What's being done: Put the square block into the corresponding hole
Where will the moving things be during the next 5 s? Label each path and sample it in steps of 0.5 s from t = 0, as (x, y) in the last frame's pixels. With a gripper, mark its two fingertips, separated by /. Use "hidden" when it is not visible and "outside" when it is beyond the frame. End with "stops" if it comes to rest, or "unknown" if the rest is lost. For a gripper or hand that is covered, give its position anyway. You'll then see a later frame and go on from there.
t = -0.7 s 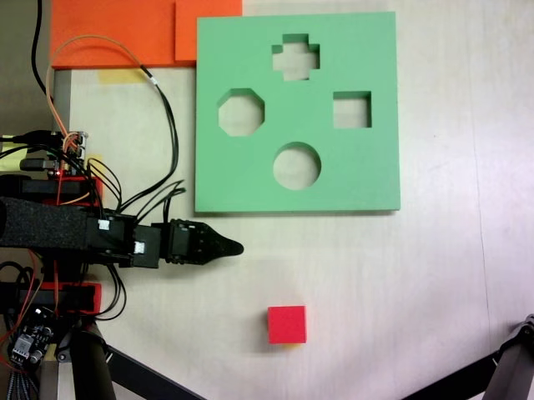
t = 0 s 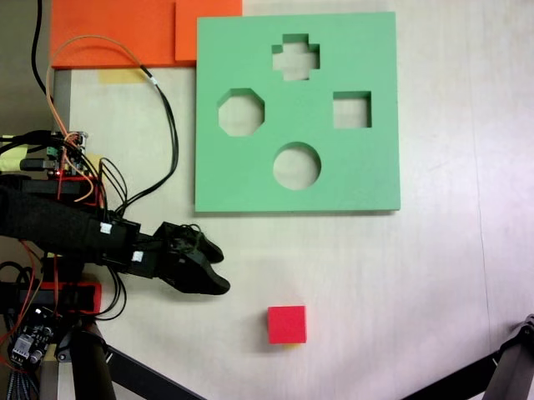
red square block: (287, 324) (287, 324) (287, 324) (287, 324) (287, 324) (287, 321) (285, 314) (279, 310) (308, 253) (349, 143) (343, 110)
black robot gripper: (223, 258)/(229, 288) (223, 261)/(226, 292) (224, 263)/(223, 297) (276, 293)/(271, 337) (286, 301)/(281, 345) (288, 301)/(284, 339) (287, 296)/(283, 333) (281, 292)/(277, 329) (304, 233)/(300, 272) (337, 123)/(337, 162) (331, 91)/(331, 131)

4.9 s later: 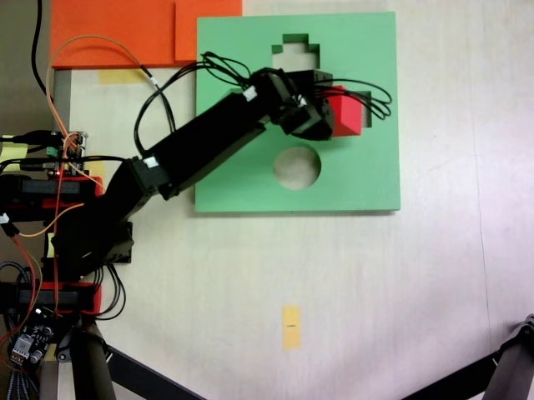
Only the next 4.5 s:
red square block: (342, 111) (346, 105) (350, 99) (351, 97) (349, 102) (351, 104) stops
black robot gripper: (330, 93)/(330, 132) (335, 87)/(335, 126) (340, 82)/(340, 120) (341, 80)/(341, 118) (338, 83)/(339, 122) (340, 86)/(342, 125) (339, 86)/(338, 135) (325, 117)/(320, 169) (298, 194)/(297, 221) (272, 272)/(275, 274)

